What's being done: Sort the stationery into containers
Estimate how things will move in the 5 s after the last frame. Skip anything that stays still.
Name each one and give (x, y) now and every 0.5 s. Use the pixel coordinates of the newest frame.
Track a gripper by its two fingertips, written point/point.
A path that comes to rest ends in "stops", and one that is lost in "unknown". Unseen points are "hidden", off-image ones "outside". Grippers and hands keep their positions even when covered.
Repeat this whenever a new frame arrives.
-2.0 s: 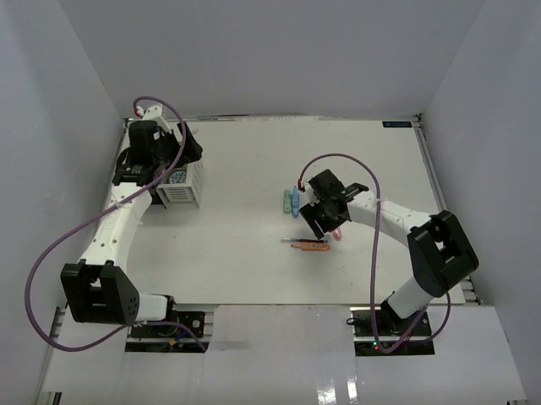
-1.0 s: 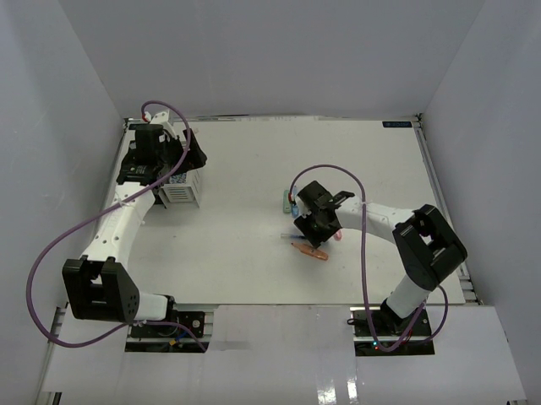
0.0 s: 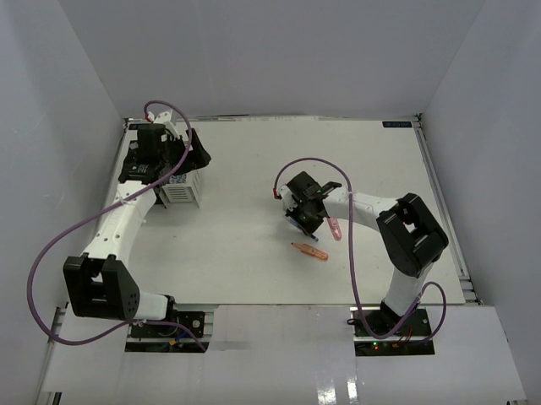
thin blue pen: (301, 228) (292, 192) (287, 184) (285, 180) (283, 177) (228, 152) hidden hidden hidden hidden (145, 152)
robot's left gripper: (185, 164)/(209, 157) (225, 163)/(243, 154) (264, 164)/(281, 158) (273, 168)/(283, 164) (282, 164)/(282, 164) (243, 142)/(243, 142) (144, 116)/(144, 116) (127, 122)/(128, 122) (123, 141)/(146, 128) (186, 129)/(211, 120) (264, 177)/(289, 173)
robot's right gripper: (306, 232)/(307, 231) (295, 198)/(295, 197) (287, 189)/(288, 189) (284, 182)/(285, 181) (273, 188)/(293, 176) (291, 200)/(313, 187) (296, 209)/(319, 195) (298, 210)/(321, 196) (299, 211)/(322, 198) (307, 214)/(332, 203) (313, 221)/(339, 212)

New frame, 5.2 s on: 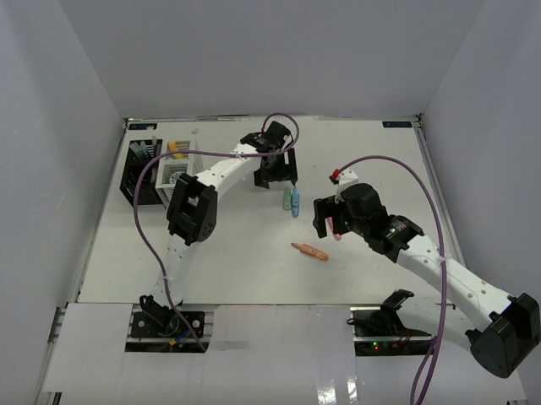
green highlighter: (287, 200) (287, 200) (286, 200) (280, 202) (261, 180) hidden hidden hidden hidden hidden hidden
robot's left gripper: (269, 186)/(293, 183) (272, 190)/(291, 187) (276, 194)/(292, 192) (277, 195)/(281, 195) (255, 169)/(261, 168) (142, 138)/(147, 134) (115, 152)/(119, 148) (121, 166)/(135, 154) (126, 157)/(148, 141) (211, 155)/(236, 145) (274, 188)/(300, 184)
robot's right gripper: (314, 222)/(340, 213) (315, 224)/(341, 215) (316, 224)/(342, 215) (316, 225)/(342, 216) (316, 225)/(342, 216) (317, 226)/(343, 217) (318, 226)/(345, 218) (319, 227)/(345, 218) (318, 228)/(345, 220) stops

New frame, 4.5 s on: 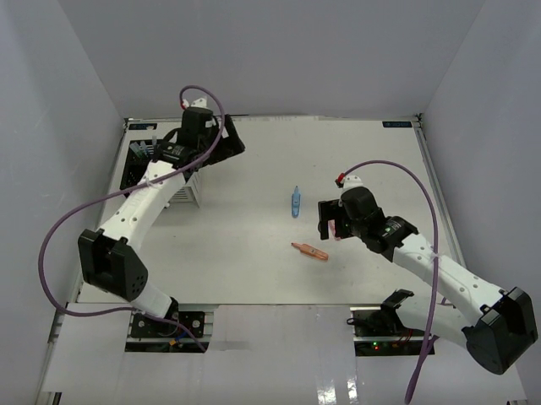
blue highlighter: (295, 202) (295, 202) (295, 202) (295, 202) (294, 202) hidden (289, 175) (291, 174) (295, 169) (297, 165) (304, 161)
robot's left gripper: (216, 155)/(241, 146) (277, 191)/(303, 187) (283, 207)/(306, 207) (286, 207)/(301, 207) (289, 209)/(296, 210) (280, 212)/(287, 214) (277, 187)/(283, 190) (282, 184)/(288, 188) (280, 177)/(285, 183) (283, 173)/(288, 179) (289, 173)/(294, 179)
robot's right gripper: (320, 227)/(347, 221) (321, 225)/(348, 221) (324, 226)/(352, 222) (325, 225)/(353, 222) (325, 225)/(353, 222) (324, 224)/(352, 220) (311, 202)/(338, 197) (308, 194)/(332, 190) (308, 195)/(324, 193) (303, 193)/(312, 190) (300, 185)/(307, 184)

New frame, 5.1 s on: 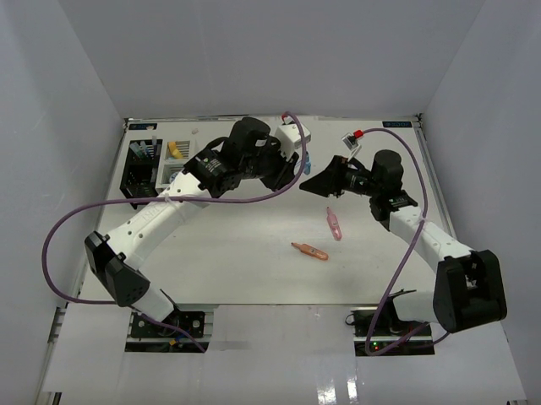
blue highlighter: (305, 160) (306, 161) (305, 165) (304, 171) (304, 174) (299, 179) (293, 186) (294, 187) (297, 187) stops
robot's left gripper: (290, 173)/(295, 178) (292, 174)/(296, 180) (290, 176)/(295, 182) (288, 183)/(293, 189) (290, 186)/(294, 192) (292, 183)/(296, 189) (281, 193)/(285, 200) (286, 188)/(289, 195) (292, 185)/(295, 192) stops
robot's right gripper: (300, 184)/(307, 184) (300, 178)/(307, 178) (305, 170)/(313, 171) (307, 171)/(315, 171) (309, 170)/(317, 170) (309, 171)/(317, 171) (322, 164)/(337, 163) (317, 178)/(330, 176) (312, 179)/(323, 176) (305, 182)/(315, 181) (304, 179)/(312, 178)

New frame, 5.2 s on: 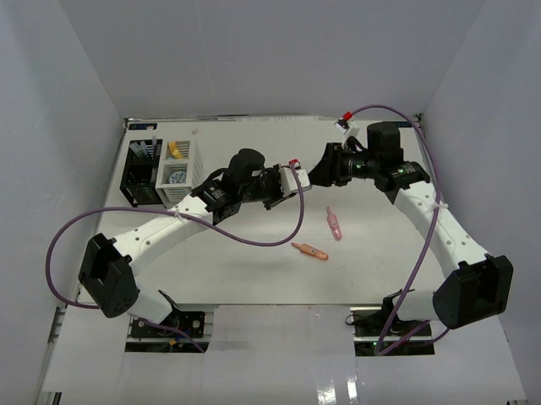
blue highlighter: (300, 188) (300, 188) (301, 188) (302, 187) (303, 186) (305, 186) (307, 186) (309, 186) (306, 191) (314, 170) (307, 156)
robot's left gripper: (293, 187)/(294, 194) (292, 187)/(294, 195) (291, 186)/(293, 193) (291, 186)/(293, 194) (294, 186)/(296, 193) (294, 187)/(296, 195) (295, 189)/(297, 196) (294, 188)/(297, 196) (298, 168)/(310, 196) (264, 162)/(280, 178) (275, 155)/(282, 168)
robot's right gripper: (303, 179)/(311, 178) (302, 180)/(309, 179) (304, 182)/(310, 181) (306, 183)/(309, 182) (307, 183)/(309, 182) (306, 185)/(308, 185) (305, 186)/(307, 186) (305, 185)/(307, 185) (308, 186)/(311, 185) (324, 167)/(326, 167) (319, 152)/(320, 150)

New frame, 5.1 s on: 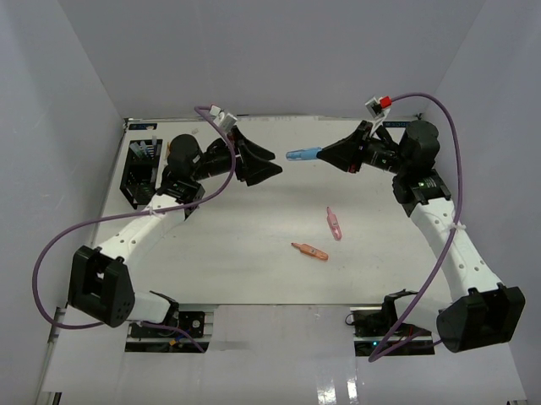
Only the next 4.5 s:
blue highlighter: (306, 154) (302, 154) (303, 157) (290, 152) (268, 142) (219, 129) (134, 169) hidden hidden hidden
robot's left gripper: (275, 155)/(282, 168) (281, 156)/(285, 165) (291, 154)/(292, 160) (292, 159)/(293, 160) (278, 154)/(279, 155) (180, 142)/(184, 141) (133, 163)/(136, 162) (133, 169)/(137, 167) (129, 165)/(150, 153) (209, 148)/(231, 145)
robot's right gripper: (318, 152)/(319, 150) (315, 152)/(316, 150) (314, 155)/(315, 153) (313, 159)/(316, 152) (315, 166)/(328, 156) (324, 184)/(344, 180) (317, 192)/(337, 187) (319, 195)/(339, 190) (322, 197)/(344, 193) (335, 222)/(360, 221)

